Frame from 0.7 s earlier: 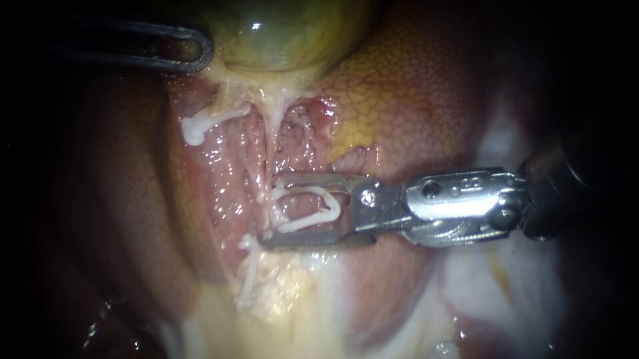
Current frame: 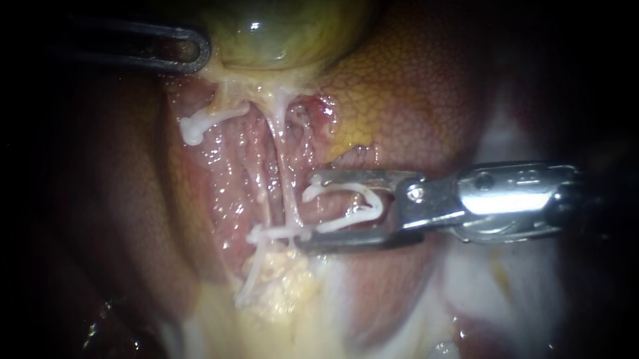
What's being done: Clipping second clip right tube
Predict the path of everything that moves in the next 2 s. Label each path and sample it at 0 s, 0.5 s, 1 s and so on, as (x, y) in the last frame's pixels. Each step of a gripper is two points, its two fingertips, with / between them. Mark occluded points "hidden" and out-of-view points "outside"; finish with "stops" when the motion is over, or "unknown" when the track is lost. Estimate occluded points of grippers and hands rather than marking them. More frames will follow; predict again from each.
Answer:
white surgical clip: (345, 206) (344, 204) (316, 208) (298, 223) (291, 225)
right gripper: (310, 178)/(299, 246) (313, 178)/(301, 237) (280, 186)/(275, 242) (257, 207)/(263, 263) (245, 208)/(256, 262)

